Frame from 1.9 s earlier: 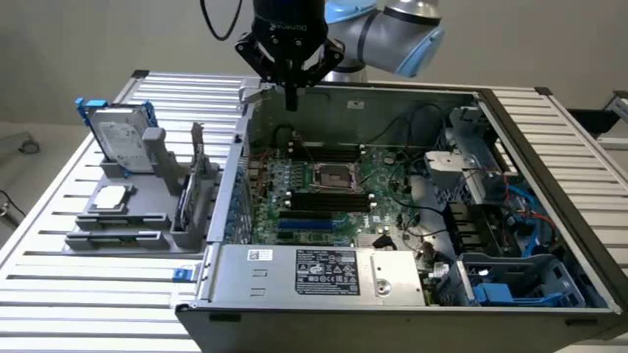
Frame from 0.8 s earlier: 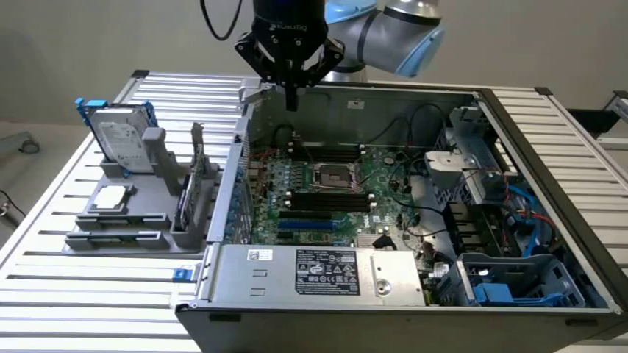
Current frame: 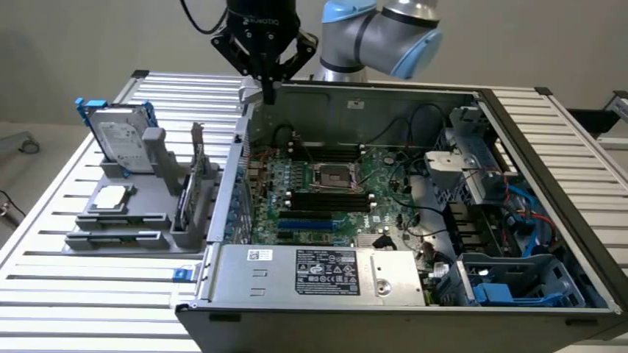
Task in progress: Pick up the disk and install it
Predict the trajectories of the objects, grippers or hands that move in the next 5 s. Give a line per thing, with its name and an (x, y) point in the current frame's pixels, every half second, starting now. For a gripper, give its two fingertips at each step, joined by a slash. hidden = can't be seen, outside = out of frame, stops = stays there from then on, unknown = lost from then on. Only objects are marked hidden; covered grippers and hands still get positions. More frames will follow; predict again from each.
gripper: (273, 106)/(273, 106) (258, 103)/(257, 103) (242, 101)/(242, 101) (227, 99)/(226, 98) (212, 96)/(211, 96) (197, 93)/(196, 93) (182, 91)/(181, 91) (167, 88)/(167, 88) (153, 85)/(153, 85) (139, 82)/(139, 82) (131, 80)/(130, 80)

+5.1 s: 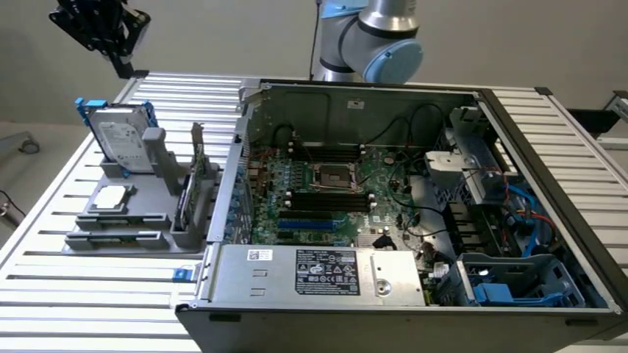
gripper: (130, 80)/(130, 80) (126, 79)/(126, 79) (120, 78)/(120, 78) (113, 77)/(112, 77) (103, 77)/(102, 77) (95, 78)/(95, 78) stops

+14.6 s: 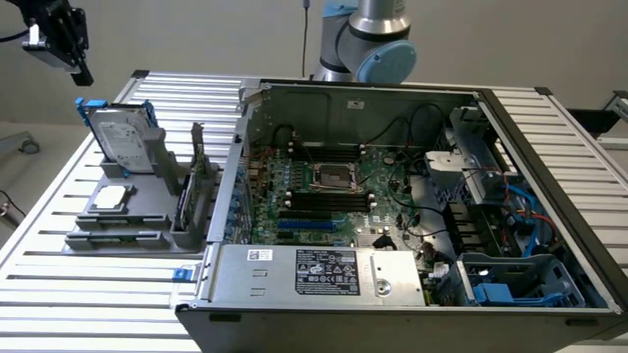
gripper: (88, 88)/(88, 88) (89, 88)/(88, 89) (91, 85)/(87, 93) (94, 84)/(86, 99) (97, 88)/(88, 104) (99, 93)/(91, 109) (101, 97)/(93, 114) (104, 102)/(96, 118) (106, 106)/(98, 123) (108, 111)/(100, 127) (109, 115)/(101, 131)

